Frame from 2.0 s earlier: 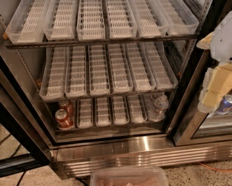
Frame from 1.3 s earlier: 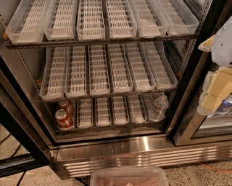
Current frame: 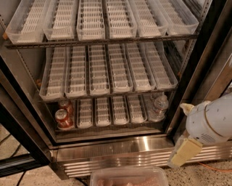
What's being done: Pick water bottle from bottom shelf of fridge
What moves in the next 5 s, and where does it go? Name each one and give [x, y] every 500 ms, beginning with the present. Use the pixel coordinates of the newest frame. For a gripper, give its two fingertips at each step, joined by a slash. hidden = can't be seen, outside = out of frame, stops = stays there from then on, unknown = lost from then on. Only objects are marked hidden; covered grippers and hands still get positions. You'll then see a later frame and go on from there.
robot gripper with yellow fingers: [171, 166]/[181, 105] [170, 171]/[179, 111] [166, 173]/[177, 115] [157, 169]/[176, 121] [152, 161]/[178, 121] [149, 155]/[180, 121] [146, 151]/[179, 121] [145, 149]/[179, 120] [142, 144]/[178, 118] [138, 138]/[177, 115] [135, 135]/[175, 114]

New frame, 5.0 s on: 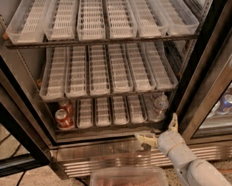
robot gripper with yellow fingers: [135, 135]/[175, 114] [134, 132]/[174, 113] [133, 130]/[174, 113] [136, 127]/[169, 112] [138, 125]/[169, 112] [139, 124]/[171, 112] [141, 122]/[170, 111] [140, 123]/[171, 111] [142, 119]/[172, 110] [146, 117]/[171, 109] [147, 116]/[170, 109]

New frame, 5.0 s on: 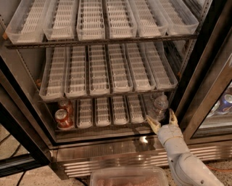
robot gripper with yellow fingers: [147, 116]/[170, 109] [148, 113]/[170, 108] [148, 111]/[169, 106] [148, 109]/[169, 105] [147, 109]/[168, 103] [146, 108]/[168, 103] [145, 107]/[168, 102] [147, 107]/[167, 102] [149, 106]/[166, 102] [150, 106]/[165, 102] [149, 105]/[164, 101]

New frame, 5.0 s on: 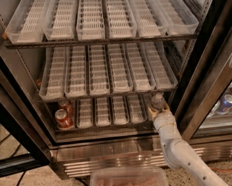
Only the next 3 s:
clear water bottle: [157, 106] [160, 106] [163, 107] [163, 110] [161, 117] [157, 116] [153, 115]
clear water bottle: [154, 97] [156, 100] [157, 102] [158, 105] [159, 108] stops
robot gripper with yellow fingers: [149, 105]/[164, 101] [151, 105]/[168, 101] [154, 104]/[171, 102] [154, 109]/[171, 105] [151, 118]/[168, 112] [147, 118]/[164, 109] [143, 118]/[160, 106]

